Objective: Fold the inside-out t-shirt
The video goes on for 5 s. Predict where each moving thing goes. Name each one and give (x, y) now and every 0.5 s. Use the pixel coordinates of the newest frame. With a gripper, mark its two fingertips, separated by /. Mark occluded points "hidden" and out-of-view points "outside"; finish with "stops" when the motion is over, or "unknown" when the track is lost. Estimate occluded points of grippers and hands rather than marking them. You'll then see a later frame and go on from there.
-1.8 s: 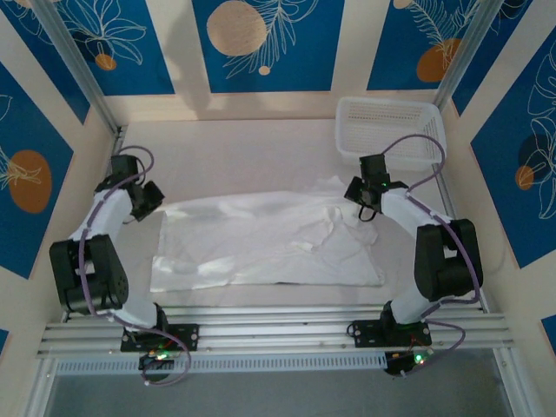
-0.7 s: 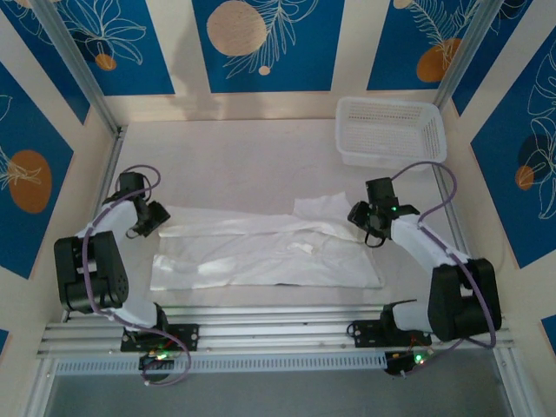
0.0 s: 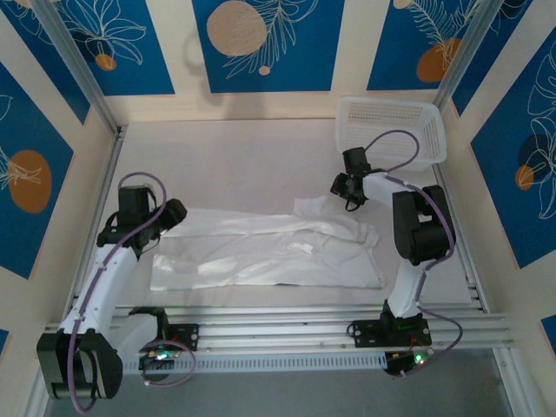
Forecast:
white t-shirt: (269, 246) (267, 248) (266, 250) (266, 250) (266, 250) (265, 251) (265, 251) (265, 247) (261, 233) (248, 223) (241, 217)
robot's left gripper: (160, 216)/(177, 205) (160, 216)/(177, 205) (164, 216)/(181, 205) (172, 216)/(189, 206) (174, 215)/(192, 206) (177, 216)/(195, 207) (192, 219)/(193, 219) (194, 241)/(194, 241) (211, 190)/(211, 190) (232, 148)/(232, 148) (200, 159)/(211, 154)
robot's right gripper: (346, 189)/(359, 195) (353, 188)/(354, 188) (351, 243)/(362, 248) (326, 206)/(342, 210) (321, 217)/(321, 217) (290, 259)/(296, 260) (334, 229)/(335, 230) (349, 230)/(350, 231) (337, 234)/(339, 234) (244, 252)/(244, 252) (293, 236)/(303, 238)

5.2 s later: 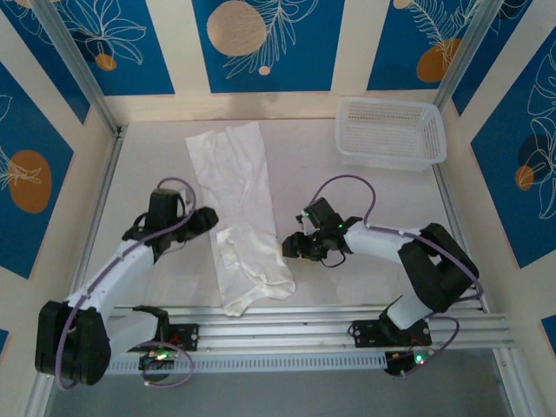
white t-shirt: (241, 217) (241, 217) (242, 217) (243, 217) (243, 217) (243, 217) (244, 216) (246, 213) (246, 200) (244, 183) (243, 175)
robot's left gripper: (202, 219)/(215, 213) (206, 254)/(219, 247) (219, 268)/(227, 264) (225, 263)/(228, 261) (224, 261)/(234, 256) (226, 257)/(237, 251) (234, 256)/(234, 256) (226, 257)/(226, 257) (205, 192)/(205, 192) (206, 162)/(215, 156) (198, 200)/(209, 194)
robot's right gripper: (289, 250)/(302, 252) (280, 251)/(281, 251) (286, 251)/(286, 251) (287, 253)/(288, 253) (287, 254)/(287, 254) (287, 254)/(287, 254) (287, 254)/(288, 254) (291, 261)/(292, 261) (278, 175)/(279, 176) (269, 153)/(279, 156) (295, 181)/(307, 186)

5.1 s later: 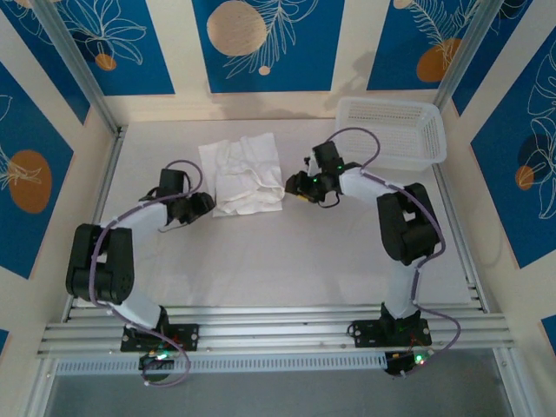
white t-shirt: (243, 175) (243, 175) (249, 203) (258, 220) stops
robot's left gripper: (201, 207)/(211, 201) (216, 206)/(217, 206) (219, 236)/(219, 236) (219, 255)/(228, 250) (231, 252)/(238, 249) (236, 233)/(236, 233) (223, 178)/(226, 176) (205, 174)/(220, 167) (215, 191)/(234, 183) (227, 186)/(235, 182) (238, 185)/(238, 185)
robot's right gripper: (292, 190)/(303, 195) (280, 204)/(283, 205) (295, 232)/(296, 232) (303, 236)/(312, 239) (301, 235)/(302, 236) (298, 225)/(298, 225) (287, 168)/(289, 170) (295, 171)/(311, 176) (286, 182)/(298, 184) (285, 186)/(292, 187) (290, 185)/(304, 188)

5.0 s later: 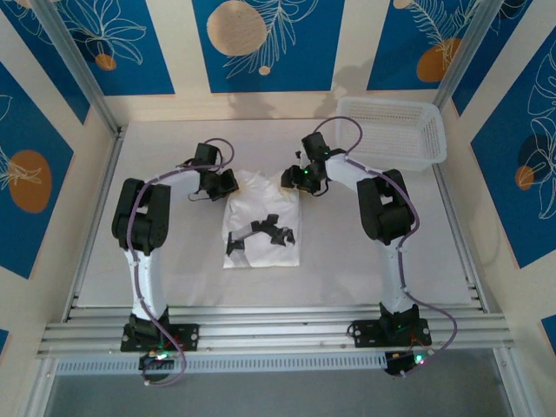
white t-shirt: (261, 220) (261, 221) (259, 164) (263, 171) (270, 232) (271, 237) (272, 243) (273, 247) (268, 245) (263, 240) (266, 228)
robot's left gripper: (238, 185)/(238, 185) (239, 185)/(239, 185) (236, 137)/(236, 137) (236, 208)/(237, 208) (234, 213)/(234, 213) (231, 239)/(241, 235) (239, 225)/(253, 223) (237, 238)/(257, 234) (231, 253)/(252, 247) (226, 256)/(244, 248) (236, 225)/(255, 218)
robot's right gripper: (290, 185)/(304, 188) (291, 188)/(293, 189) (287, 140)/(288, 140) (303, 206)/(304, 206) (307, 209)/(308, 209) (307, 236)/(313, 237) (301, 226)/(315, 227) (312, 233)/(329, 237) (317, 249)/(330, 255) (290, 241)/(297, 245) (307, 234)/(322, 242)

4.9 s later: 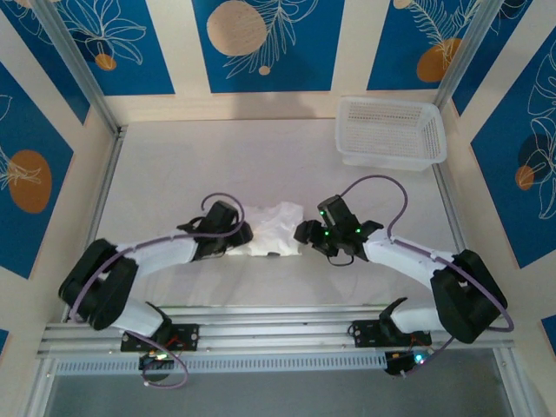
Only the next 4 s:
white t-shirt: (264, 230) (273, 220) (225, 185) (176, 151) (177, 151) (163, 139) stops
robot's left gripper: (229, 234)/(247, 227) (206, 203)/(233, 195) (171, 232)/(199, 220) (166, 219)/(188, 202) (187, 161)/(197, 150) (173, 140)/(181, 128) (168, 149)/(196, 139) (147, 214)/(180, 210) (163, 200)/(192, 201)
robot's right gripper: (305, 232)/(320, 240) (300, 235)/(311, 241) (233, 192)/(242, 195) (218, 155)/(232, 160) (278, 163)/(294, 168) (309, 173)/(326, 180) (371, 206)/(403, 215) (368, 203)/(397, 209) (363, 195)/(391, 200)

